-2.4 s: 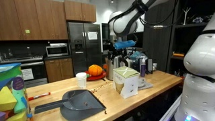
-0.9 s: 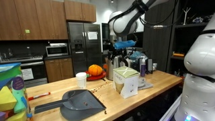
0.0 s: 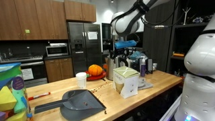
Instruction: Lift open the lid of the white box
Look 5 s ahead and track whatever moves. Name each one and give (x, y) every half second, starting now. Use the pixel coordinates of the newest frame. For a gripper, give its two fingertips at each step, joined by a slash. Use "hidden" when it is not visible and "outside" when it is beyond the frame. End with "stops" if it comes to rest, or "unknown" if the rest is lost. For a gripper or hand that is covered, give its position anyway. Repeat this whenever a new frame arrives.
gripper: (125, 61)/(115, 63) (129, 61)/(119, 63) (132, 62)/(122, 64) (133, 64)/(124, 65) (132, 66)/(124, 66) (132, 68)/(124, 68) (132, 69)/(124, 69) stops

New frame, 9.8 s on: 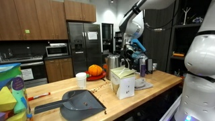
gripper: (130, 70)/(124, 66) (129, 69)/(123, 64) (128, 68)/(121, 63) (126, 67)/(120, 62) (125, 65)/(119, 59) (124, 62)/(118, 56) (121, 61)/(115, 56) (120, 62)/(113, 57) (122, 63)/(114, 58) (125, 63)/(117, 59) (127, 64)/(119, 60)

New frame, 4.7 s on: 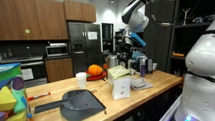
gripper: (126, 64)/(118, 60) (128, 65)/(120, 61) (129, 67)/(121, 63) (127, 70)/(120, 66) (125, 71)/(118, 67) (125, 72)/(118, 67) (124, 72)/(117, 67) (124, 72)/(117, 67) (123, 71)/(117, 66) (123, 71)/(117, 65) (123, 69)/(117, 63)

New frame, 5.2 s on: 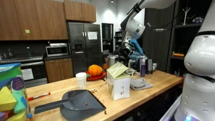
gripper: (123, 67)/(117, 62) (122, 65)/(116, 59) (120, 65)/(114, 58) (119, 64)/(113, 57) (116, 63)/(110, 58) (112, 63)/(106, 58) (109, 63)/(104, 59) (109, 65)/(103, 61) (107, 66)/(101, 63) (106, 69)/(100, 66) (106, 72)/(100, 70)

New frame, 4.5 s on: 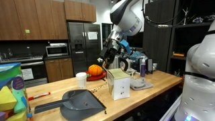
gripper: (106, 69)/(100, 67) (106, 72)/(100, 70) (105, 74)/(99, 72) (105, 75)/(99, 73) (105, 77)/(99, 75) (104, 78)/(98, 78) (104, 79)/(97, 79) (103, 80)/(96, 80) stops

